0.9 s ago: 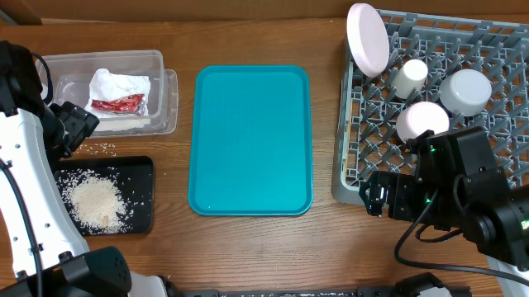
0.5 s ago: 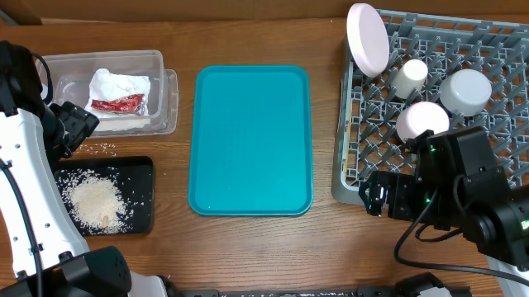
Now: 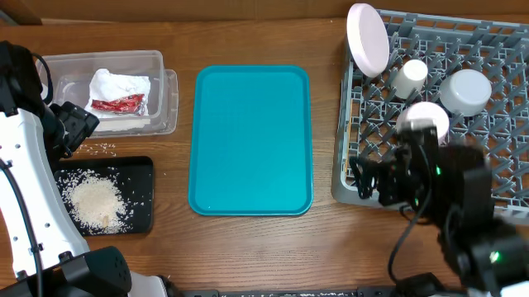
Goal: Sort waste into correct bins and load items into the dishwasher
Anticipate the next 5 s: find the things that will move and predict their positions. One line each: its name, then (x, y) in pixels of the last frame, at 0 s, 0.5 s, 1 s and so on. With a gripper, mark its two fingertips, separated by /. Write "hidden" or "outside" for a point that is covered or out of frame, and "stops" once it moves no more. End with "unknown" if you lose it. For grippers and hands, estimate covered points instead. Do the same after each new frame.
robot's left gripper: (54, 177)/(87, 136) (54, 177)/(87, 136) (54, 177)/(87, 136) (54, 177)/(87, 136) (54, 177)/(87, 136) (54, 177)/(87, 136) (54, 177)/(87, 136) (55, 179)/(88, 138) (57, 169)/(102, 139) (85, 164)/(134, 146) (142, 184)/(184, 181)
robot's right gripper: (353, 162)/(395, 152) (361, 173)/(401, 161) (375, 167)/(418, 157) (385, 167)/(428, 165) (396, 164)/(439, 167) stops

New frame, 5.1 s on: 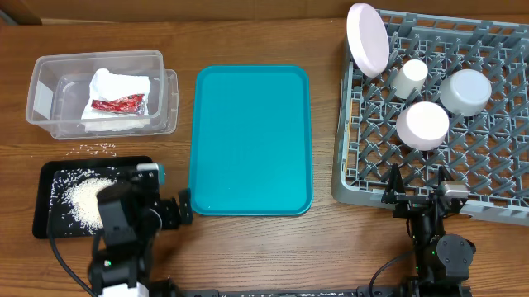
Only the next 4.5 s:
robot's left gripper: (148, 194)/(189, 192) (152, 183)/(193, 184) (147, 176)/(190, 176) (132, 178)/(177, 173) stops

